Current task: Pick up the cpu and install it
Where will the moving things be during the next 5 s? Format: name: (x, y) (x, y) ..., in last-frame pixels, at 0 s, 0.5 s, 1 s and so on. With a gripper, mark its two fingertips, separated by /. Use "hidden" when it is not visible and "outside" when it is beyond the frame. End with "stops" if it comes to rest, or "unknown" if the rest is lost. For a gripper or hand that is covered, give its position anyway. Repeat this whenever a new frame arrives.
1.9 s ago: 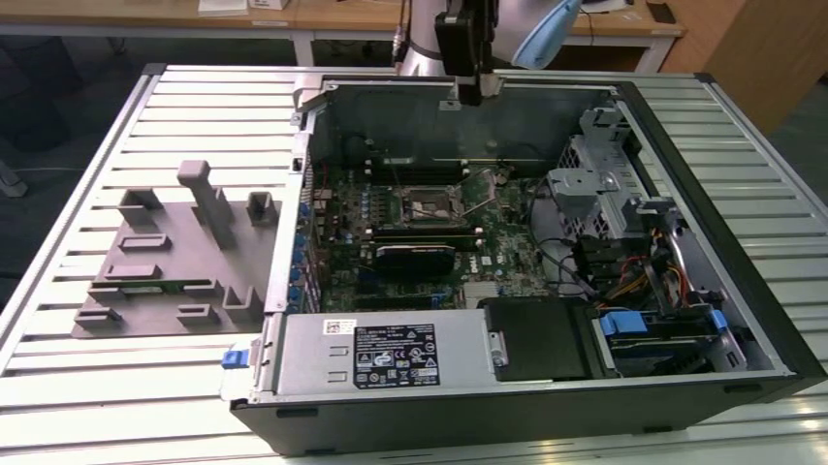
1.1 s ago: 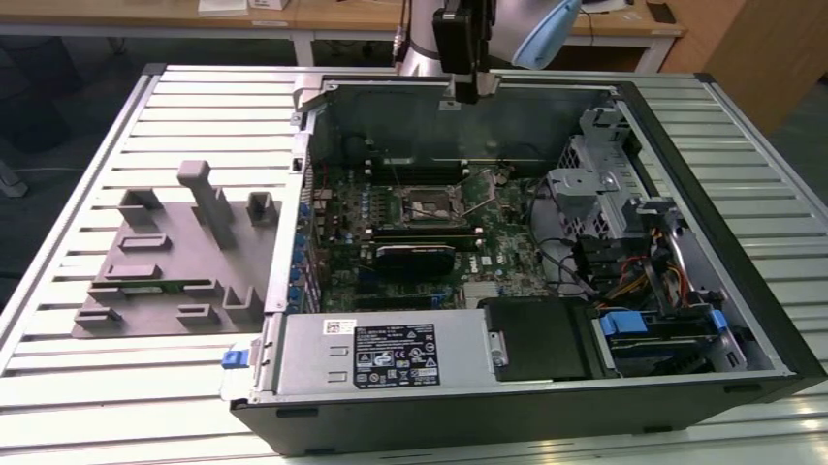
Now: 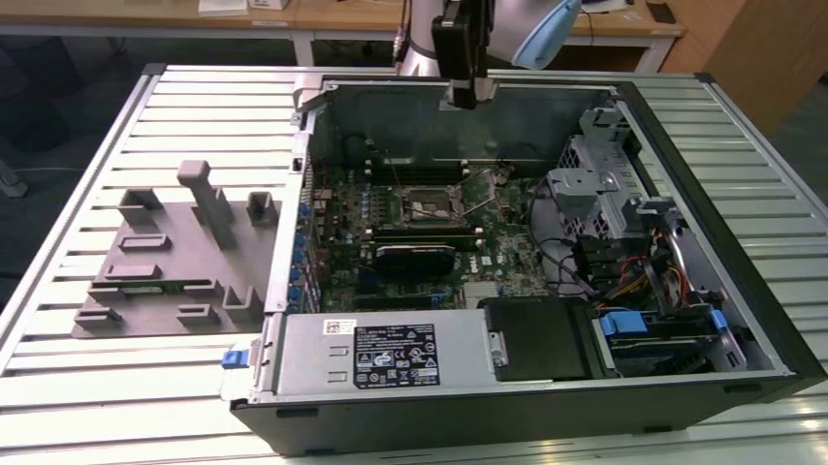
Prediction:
silver square CPU: (471, 90) (468, 94) (467, 96) (464, 100) (462, 105) (459, 109) (456, 114) (454, 118) (451, 122) (449, 126) (447, 130)
gripper: (467, 106)/(477, 83) (465, 110)/(475, 87) (462, 113)/(473, 90) (460, 117)/(470, 94) (459, 121)/(467, 98) (456, 125)/(463, 102) (454, 129)/(460, 106) (451, 134)/(456, 110) (450, 138)/(453, 115) (448, 141)/(450, 118) (447, 145)/(448, 121)

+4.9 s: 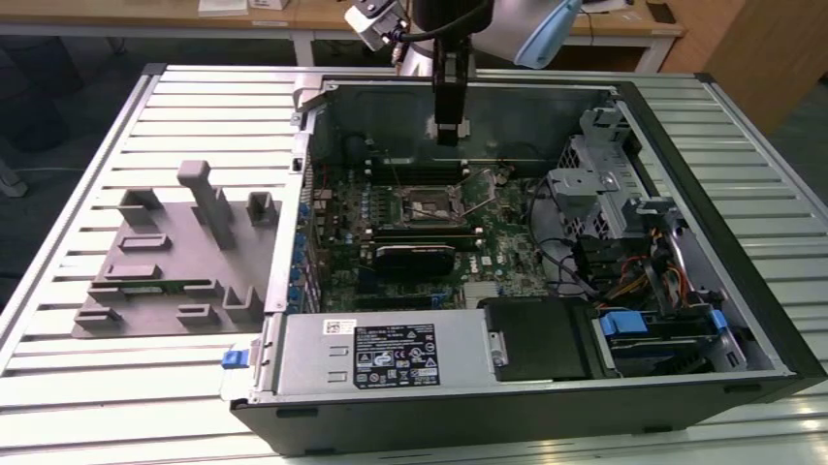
silver square CPU: (448, 129) (446, 133) (444, 136) (443, 139) (441, 143) (441, 147) (442, 150) (442, 153) (442, 156) (442, 160) (442, 164)
gripper: (448, 144)/(448, 121) (446, 148)/(445, 125) (445, 152)/(443, 129) (444, 157)/(441, 133) (442, 161)/(439, 137) (442, 163)/(439, 140) (443, 166)/(439, 142) (445, 169)/(441, 145) (445, 172)/(441, 149) (445, 176)/(441, 152) (445, 179)/(440, 156)

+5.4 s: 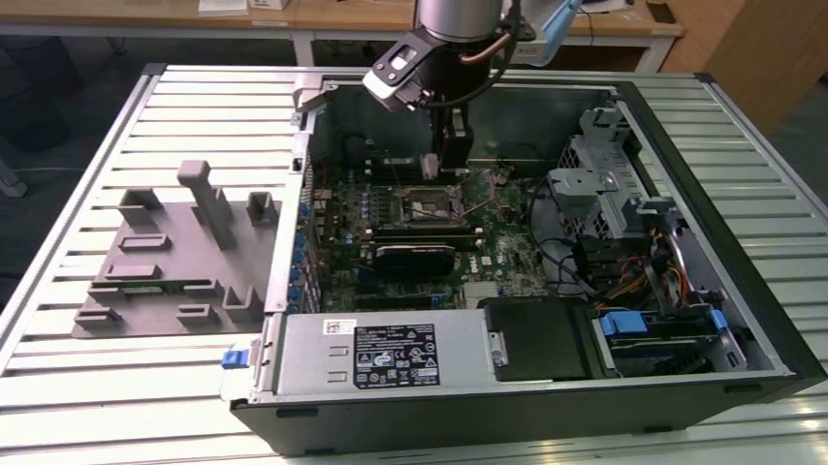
silver square CPU: (441, 167) (441, 171) (439, 175) (439, 180) (439, 181) (439, 182) (439, 183) stops
gripper: (445, 182)/(440, 159) (445, 186)/(440, 163) (444, 190)/(439, 167) (443, 194)/(439, 171) (443, 197)/(438, 174) (443, 199)/(438, 176) stops

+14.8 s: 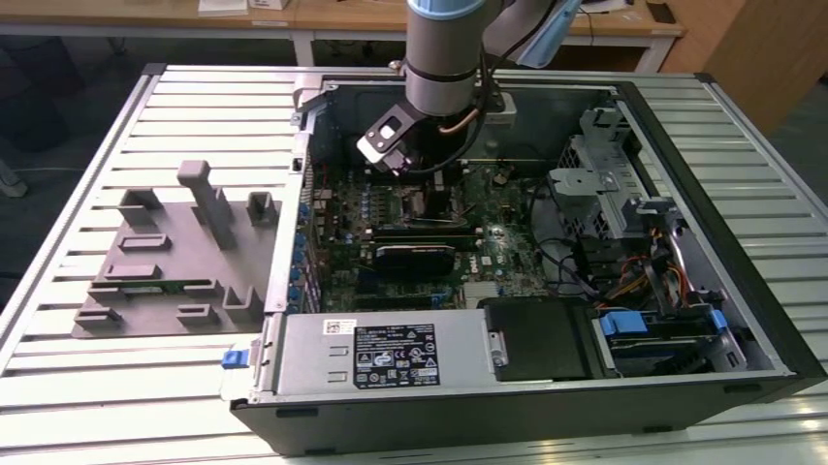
gripper: (431, 219)/(428, 196) (431, 219)/(428, 196) (431, 219)/(428, 196) (431, 220)/(428, 193) (431, 219)/(428, 192) (431, 216)/(428, 189) (432, 211)/(429, 185) (433, 207)/(429, 180) (433, 202)/(430, 176) stops

